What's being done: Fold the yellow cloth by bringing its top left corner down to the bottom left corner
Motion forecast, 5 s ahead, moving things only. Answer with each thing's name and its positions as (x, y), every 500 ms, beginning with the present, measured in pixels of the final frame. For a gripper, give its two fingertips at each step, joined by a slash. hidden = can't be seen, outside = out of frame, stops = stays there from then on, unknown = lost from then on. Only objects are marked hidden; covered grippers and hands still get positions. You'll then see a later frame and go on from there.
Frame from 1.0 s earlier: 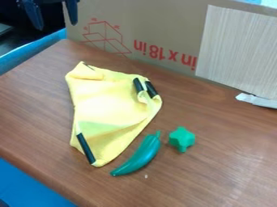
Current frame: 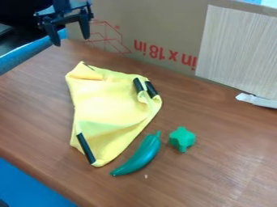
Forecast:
yellow cloth: (109, 108) (109, 108) (109, 108) (110, 108) (110, 109) (109, 109) (106, 110) (103, 111) (99, 112) (97, 119) (97, 129)
black robot gripper: (58, 46)/(87, 38) (55, 50)/(82, 43) (55, 73)/(82, 67) (69, 72)/(95, 66) (72, 66)/(95, 61) (76, 69)/(90, 67) (73, 72)/(84, 72) (68, 75)/(77, 77) (64, 78)/(70, 82) (60, 98)/(66, 103) (58, 130)/(63, 135)

